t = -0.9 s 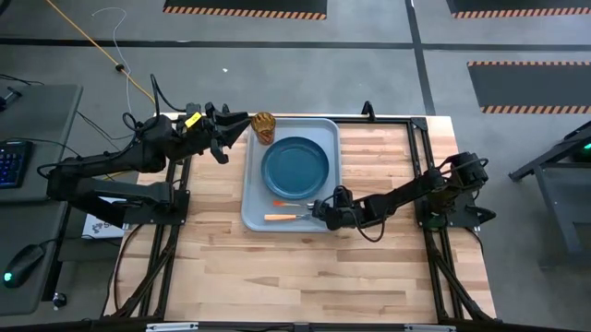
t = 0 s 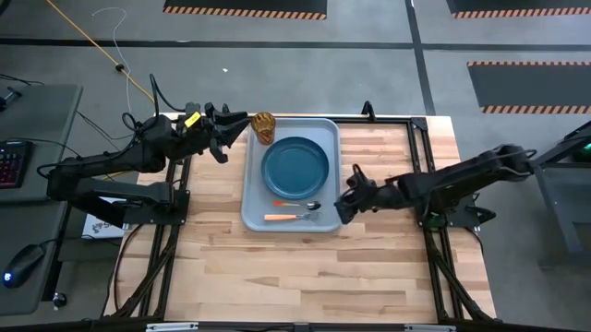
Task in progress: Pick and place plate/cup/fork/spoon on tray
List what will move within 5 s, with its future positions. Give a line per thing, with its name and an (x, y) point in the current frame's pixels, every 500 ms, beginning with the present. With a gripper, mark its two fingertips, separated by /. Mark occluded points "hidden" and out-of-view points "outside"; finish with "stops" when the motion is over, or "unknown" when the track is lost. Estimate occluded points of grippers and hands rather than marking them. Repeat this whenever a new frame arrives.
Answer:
robot's left gripper: (247, 113)/(249, 119) (247, 114)/(249, 119) (249, 122)/(248, 128) (249, 128)/(247, 134) (251, 167)/(251, 167) (233, 164)/(233, 164) (225, 167)/(225, 167) (226, 172)/(226, 172) (234, 186)/(234, 186) (236, 194)/(236, 194) (237, 191)/(237, 191)
robot's right gripper: (335, 205)/(340, 201) (337, 181)/(339, 175) (357, 154)/(356, 147) (357, 154)/(355, 147) (357, 154)/(355, 147) (357, 154)/(355, 148) (359, 152)/(357, 146) (363, 151)/(362, 145) (362, 154)/(361, 148) (369, 157)/(367, 151) (375, 161)/(375, 158)

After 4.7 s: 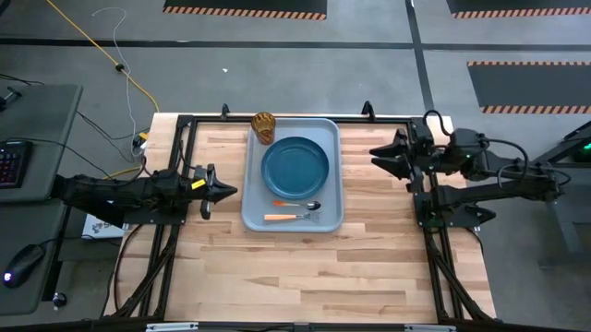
robot's right gripper: (372, 159)/(370, 152) (378, 167)/(377, 166) (386, 176)/(386, 176) (381, 185)/(381, 185) (372, 206)/(372, 206) stops

